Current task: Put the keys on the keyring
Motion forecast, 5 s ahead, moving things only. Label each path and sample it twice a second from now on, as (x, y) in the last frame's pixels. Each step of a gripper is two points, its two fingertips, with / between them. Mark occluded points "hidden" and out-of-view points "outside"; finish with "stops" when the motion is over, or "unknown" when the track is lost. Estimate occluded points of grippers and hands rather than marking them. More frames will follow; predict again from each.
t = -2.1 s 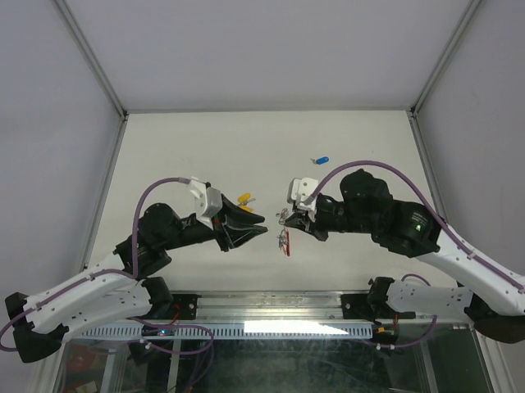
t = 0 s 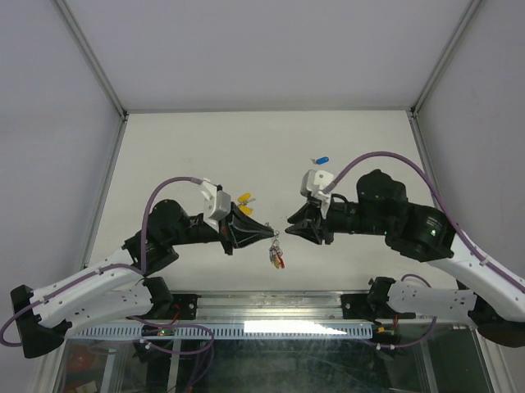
robot's left gripper: (274, 232)/(274, 233) (268, 230)/(268, 232) (267, 229)/(267, 231) (267, 228)/(267, 229) (269, 228)/(269, 229) (269, 229)/(269, 230) (269, 229)/(269, 230) (271, 230)/(271, 231) (271, 230)/(271, 231) (270, 221)/(270, 227) (273, 217)/(274, 227)
robot's right gripper: (285, 229)/(287, 222) (281, 235)/(283, 226) (275, 234)/(275, 226) (275, 239)/(275, 229) (275, 236)/(276, 230) (272, 232)/(272, 227) (275, 231)/(276, 225) (271, 237)/(271, 228) (270, 233)/(270, 233) (279, 229)/(279, 229) (279, 235)/(279, 235)

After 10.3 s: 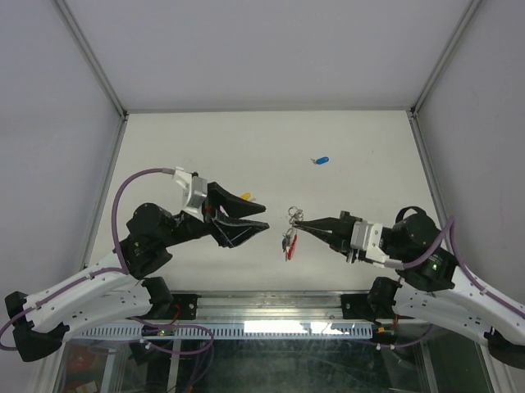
metal keyring with red handle: (291, 235) (290, 228) (290, 227) (287, 233) (286, 235) (287, 237) (290, 243) (291, 247) (291, 248) (286, 250) (285, 251)
robot's left gripper: (266, 208)/(269, 223) (260, 204)/(267, 215) (258, 202)/(265, 212) (251, 197)/(261, 206) (235, 198)/(249, 200) (228, 196)/(243, 196) (234, 195)/(245, 195) (229, 200)/(240, 198) (225, 214)/(236, 209) (228, 215)/(235, 208) (234, 211)/(239, 205)
robot's right gripper: (293, 223)/(293, 223) (294, 222)/(294, 222) (295, 222)/(295, 222) (291, 221)/(291, 221) (286, 220)/(286, 220) (293, 225)/(293, 225) (297, 231)/(297, 231) (296, 236)/(296, 236) (294, 239)/(294, 239) stops

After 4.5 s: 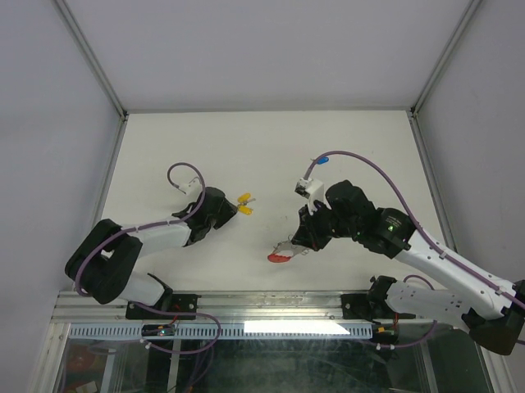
metal keyring with red handle: (286, 250) (285, 251) (284, 251) (285, 251) (286, 250) (290, 246) (297, 241) (293, 243) (277, 244) (270, 243) (269, 239)
key with yellow tag: (244, 209) (244, 209) (244, 209) (244, 209) (244, 209) (256, 209) (276, 209) (282, 207) (265, 218) stops
robot's left gripper: (227, 215)/(235, 208) (234, 211)/(239, 205) (234, 210)/(238, 205) (235, 208)/(237, 206) (236, 206)/(236, 206) (250, 192)/(251, 192) (285, 200)/(285, 200) (275, 200)/(275, 201) (264, 211)/(265, 212) stops
robot's right gripper: (293, 240)/(293, 240) (291, 241)/(291, 241) (290, 242)/(290, 242) (290, 242)/(290, 242) (290, 242)/(290, 242) (296, 234)/(296, 234) (307, 221)/(307, 221) (297, 235)/(297, 235) (280, 234)/(280, 234) (273, 226)/(273, 226) (272, 221)/(272, 221)

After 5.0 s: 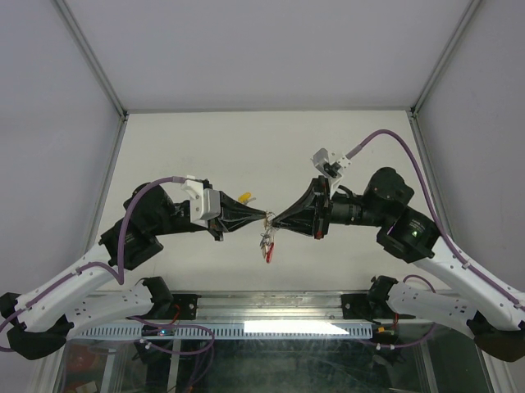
metal keyring with red handle: (269, 239) (271, 233) (271, 234) (271, 234) (271, 234) (272, 234) (275, 233) (280, 236) (284, 244) (286, 240) (291, 236)
key with yellow tag: (267, 220) (268, 220) (268, 220) (268, 221) (269, 221) (270, 222) (271, 224) (271, 225) (260, 226) (227, 249) (210, 261)
robot's left gripper: (266, 214)/(266, 215) (267, 213)/(267, 214) (267, 213)/(268, 215) (268, 216)/(268, 217) (268, 216)/(268, 217) (270, 218)/(270, 219) (271, 220)/(271, 221) (270, 220)/(270, 221) (267, 210)/(267, 211) (263, 210)/(264, 211) (248, 211)/(250, 212)
robot's right gripper: (272, 221)/(272, 221) (273, 218)/(273, 218) (275, 217)/(275, 217) (275, 216)/(275, 216) (273, 220)/(273, 220) (276, 218)/(276, 218) (278, 216)/(278, 216) (283, 220)/(283, 220) (284, 232)/(284, 232) (285, 233)/(285, 233) (296, 225)/(296, 225)

